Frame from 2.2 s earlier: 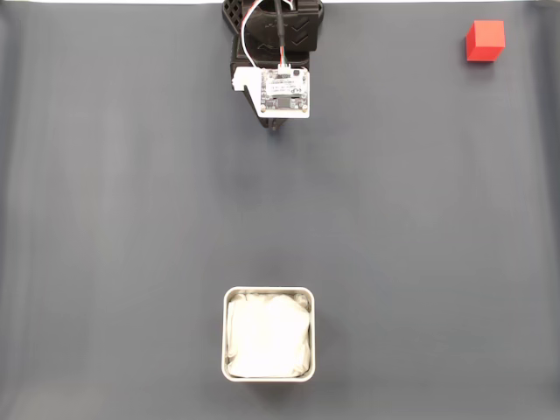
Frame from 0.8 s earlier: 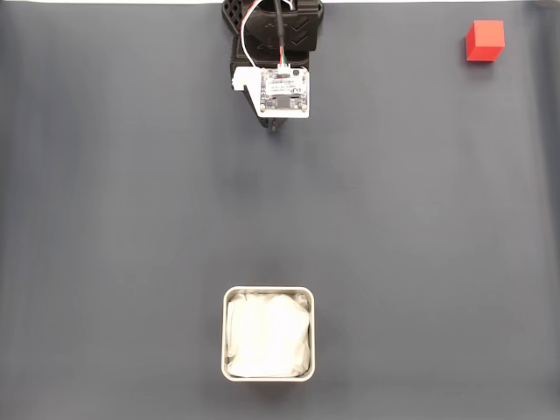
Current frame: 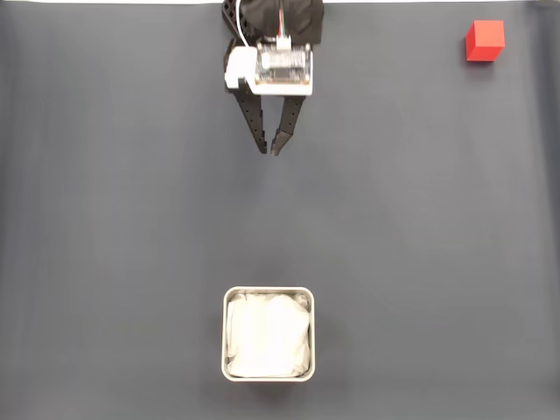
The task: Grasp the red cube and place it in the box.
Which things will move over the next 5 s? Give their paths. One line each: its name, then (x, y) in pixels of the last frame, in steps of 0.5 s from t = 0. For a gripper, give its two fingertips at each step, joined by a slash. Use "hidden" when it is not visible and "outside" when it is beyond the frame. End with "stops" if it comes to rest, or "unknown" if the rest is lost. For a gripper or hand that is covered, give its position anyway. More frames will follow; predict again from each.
black robot gripper: (264, 153)/(275, 155) (263, 155)/(276, 157) (274, 167)/(286, 169) (301, 173)/(313, 173) (335, 169)/(347, 168) (380, 152)/(391, 149) (421, 132)/(431, 127) (447, 102)/(455, 95) (473, 71)/(480, 63) (474, 48)/(481, 38) (474, 30)/(480, 20)

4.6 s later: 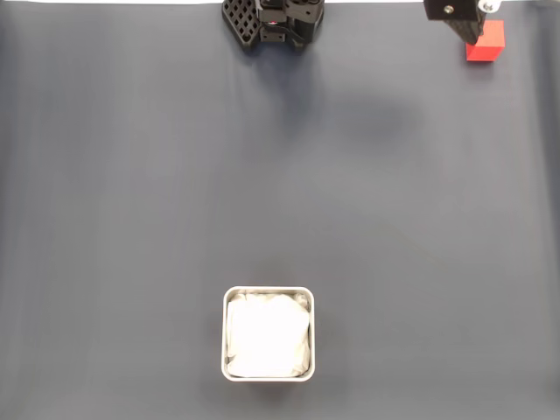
black robot gripper: (473, 44)/(480, 33) (475, 27)/(480, 17) (476, 10)/(479, 0) (478, 7)/(481, 0) (488, 13)/(487, 0) (492, 25)/(488, 0) (495, 38)/(489, 0) (492, 52)/(485, 0) (491, 60)/(485, 3) (490, 64)/(485, 8) (489, 65)/(485, 18)

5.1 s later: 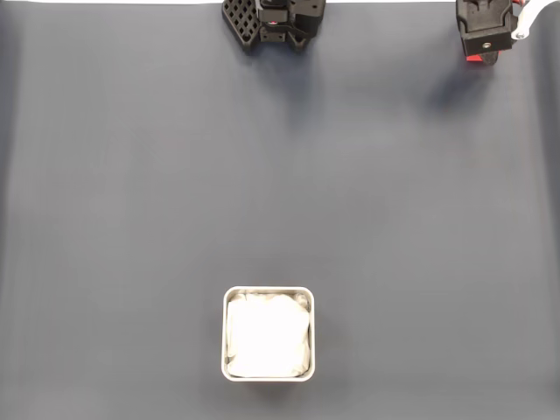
red cube: (485, 40) (485, 40) (485, 40) (488, 43) (492, 46) (493, 56) (490, 88) (503, 119) (494, 156) (469, 195) (436, 233)
black robot gripper: (489, 65)/(486, 23) (485, 64)/(483, 30) (483, 63)/(482, 30) (487, 64)/(486, 31) (490, 65)/(490, 32) (490, 73)/(494, 40) (484, 107)/(497, 73) (493, 135)/(513, 104) (480, 173)/(507, 140) (449, 211)/(485, 178) (414, 246)/(456, 220)

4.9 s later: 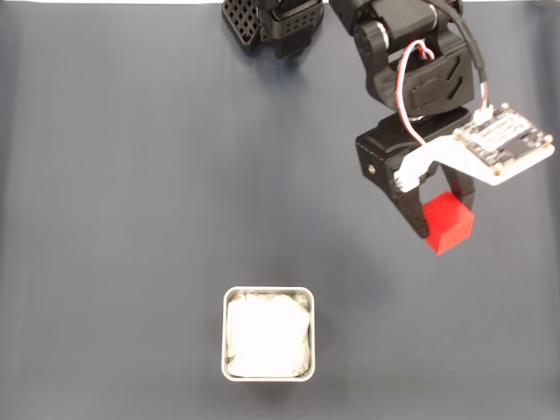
red cube: (446, 222) (409, 261) (361, 296) (306, 320) (278, 331) (269, 334) (269, 334) (263, 343) stops
black robot gripper: (424, 237)/(466, 207) (385, 272)/(430, 254) (337, 303)/(386, 297) (282, 324)/(332, 327) (255, 332)/(303, 339) (246, 334)/(294, 342) (245, 334)/(304, 339) (245, 335)/(344, 333) (243, 337)/(351, 333) (242, 338)/(306, 336) (258, 269)/(283, 269)

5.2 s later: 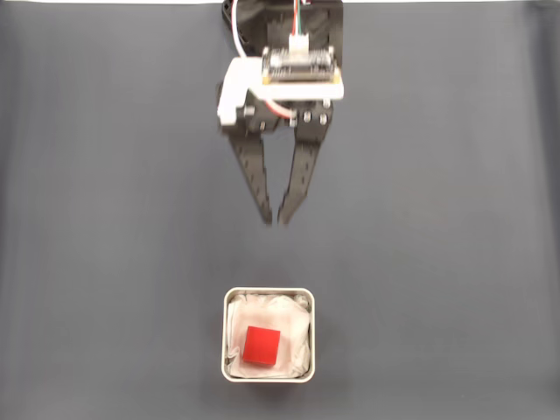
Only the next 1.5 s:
black robot gripper: (269, 223)/(283, 223) (268, 151)/(278, 154) (267, 140)/(277, 143) (267, 129)/(275, 133)

